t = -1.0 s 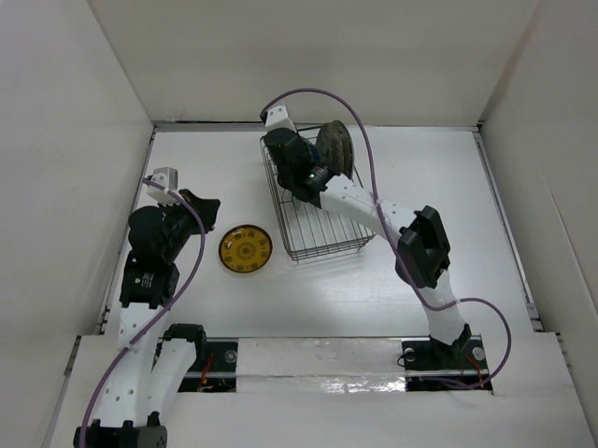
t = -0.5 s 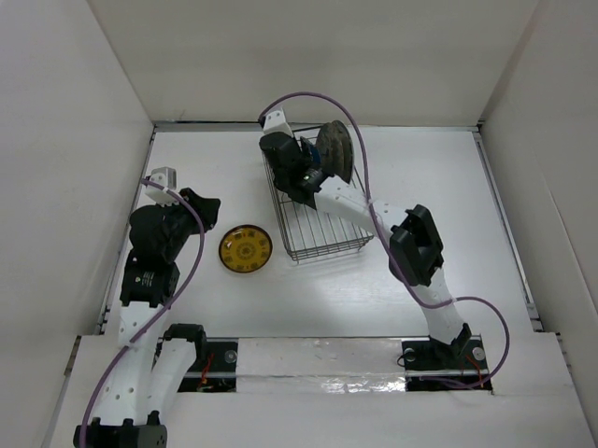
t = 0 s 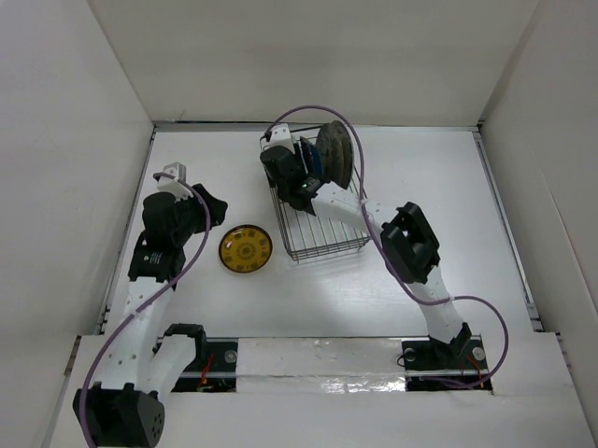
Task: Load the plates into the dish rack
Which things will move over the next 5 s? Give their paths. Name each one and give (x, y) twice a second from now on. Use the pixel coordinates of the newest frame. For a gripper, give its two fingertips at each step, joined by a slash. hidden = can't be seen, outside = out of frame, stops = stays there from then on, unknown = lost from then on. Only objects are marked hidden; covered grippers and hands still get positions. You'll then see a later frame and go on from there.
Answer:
yellow patterned plate with dark rim: (246, 248) (246, 248) (246, 248) (251, 243) (247, 226) (239, 205) (253, 206) (272, 178) (279, 160) (278, 167) (274, 174)
robot's left gripper: (212, 206)/(225, 203) (212, 239)/(225, 231) (216, 262)/(227, 253) (232, 254)/(234, 252) (213, 240)/(215, 238) (206, 212)/(209, 211) (228, 213)/(230, 213) (219, 210)/(237, 207) (212, 208)/(229, 205) (212, 208)/(228, 206) (211, 209)/(224, 207)
robot's right gripper: (278, 169)/(293, 165) (275, 162)/(306, 153) (299, 188)/(329, 178) (300, 192)/(329, 182) (299, 197)/(299, 197) (266, 203)/(290, 190) (269, 193)/(278, 187) (288, 177)/(288, 177) (300, 127)/(300, 127) (293, 140)/(293, 140) (279, 160)/(279, 160)

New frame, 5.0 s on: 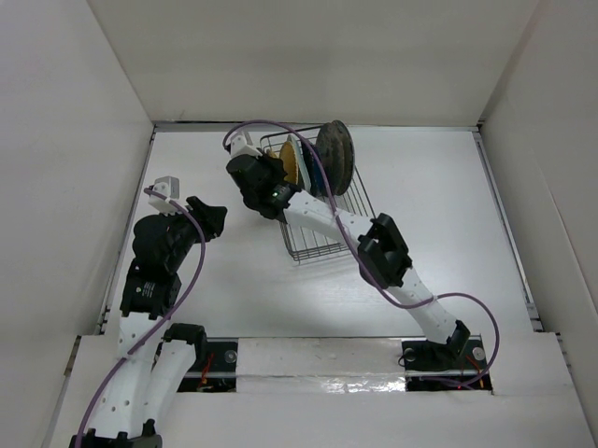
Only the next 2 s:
robot's right gripper: (279, 160)/(279, 160) (277, 162)/(277, 162) (268, 175)/(280, 169) (285, 147)/(292, 145) (371, 186)/(382, 185)

